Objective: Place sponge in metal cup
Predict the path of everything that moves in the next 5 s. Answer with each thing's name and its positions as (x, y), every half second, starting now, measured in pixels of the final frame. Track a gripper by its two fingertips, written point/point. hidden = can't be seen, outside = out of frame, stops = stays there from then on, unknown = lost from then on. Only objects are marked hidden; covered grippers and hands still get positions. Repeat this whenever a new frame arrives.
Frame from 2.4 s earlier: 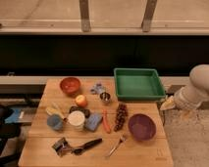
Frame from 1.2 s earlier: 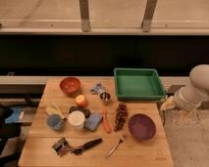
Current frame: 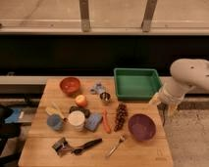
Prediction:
robot's right gripper: (151, 106)/(172, 114) (124, 106)/(144, 109) (112, 104)/(131, 107) (112, 105)/(131, 108) (105, 105)/(124, 110) (95, 107)/(113, 111) (86, 113)/(104, 115) (86, 113)/(104, 115) (88, 112)/(105, 115) (88, 115)/(105, 119) (87, 118)/(104, 123)

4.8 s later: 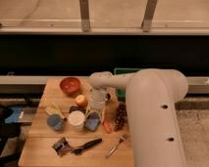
blue sponge: (93, 122) (92, 121) (92, 118) (91, 115) (92, 110) (94, 102) (97, 92) (99, 87) (101, 86) (104, 88) (106, 90)
white paper cup: (77, 121) (77, 121) (77, 121) (70, 123) (73, 122) stops
black rectangular eraser: (79, 112) (77, 113) (77, 113) (72, 113) stops
robot's right gripper: (87, 117)/(104, 122) (89, 117)/(100, 121) (94, 115)/(96, 115) (96, 109)/(97, 110) (96, 108)/(98, 108) (100, 100)/(101, 101) (102, 88)/(103, 89) (105, 85)/(107, 85) (106, 84)/(107, 85) (111, 85)/(112, 86) (113, 87)/(114, 88)

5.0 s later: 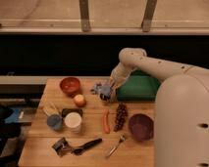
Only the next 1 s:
blue sponge: (106, 90) (105, 92) (104, 94)
robot's right gripper: (113, 87)/(114, 88) (111, 89)/(112, 90) (110, 91)/(111, 92)

